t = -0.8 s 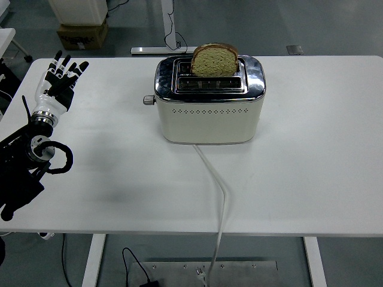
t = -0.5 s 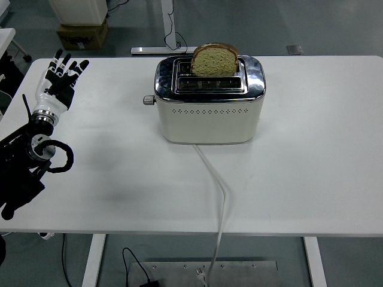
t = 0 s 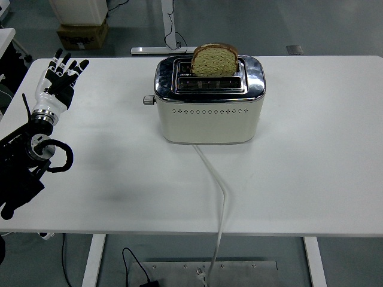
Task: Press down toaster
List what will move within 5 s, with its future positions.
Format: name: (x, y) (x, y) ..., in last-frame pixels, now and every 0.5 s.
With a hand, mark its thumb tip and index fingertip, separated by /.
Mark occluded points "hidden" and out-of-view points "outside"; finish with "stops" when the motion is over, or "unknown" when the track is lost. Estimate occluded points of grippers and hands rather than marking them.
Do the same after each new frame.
left robot hand: (87, 61)/(61, 49) (95, 58)/(67, 40) (98, 69)/(79, 36) (102, 80)/(91, 34) (106, 98)/(106, 45) (100, 124)/(112, 71) (111, 131)/(127, 79) (114, 139)/(135, 90) (121, 141)/(142, 93) (125, 145)/(149, 98) (129, 151)/(152, 104)

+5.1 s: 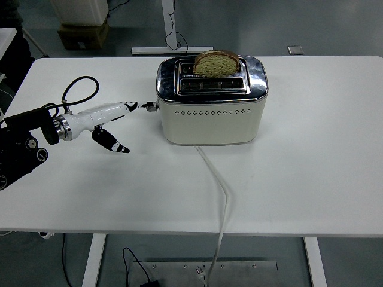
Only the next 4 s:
silver toaster lever: (152, 106) (153, 111) (154, 114) (154, 117) (154, 112) (154, 102) stops
slice of bread: (216, 72) (217, 76) (217, 81) (217, 83) (218, 78) (219, 68) stops
left robot hand: (129, 151)/(153, 105) (130, 155)/(154, 109) (128, 160)/(152, 114) (130, 162)/(153, 116) (129, 163)/(150, 117) (126, 161)/(144, 115) (129, 131)/(127, 82) (138, 90)/(118, 51) (114, 80)/(88, 55)

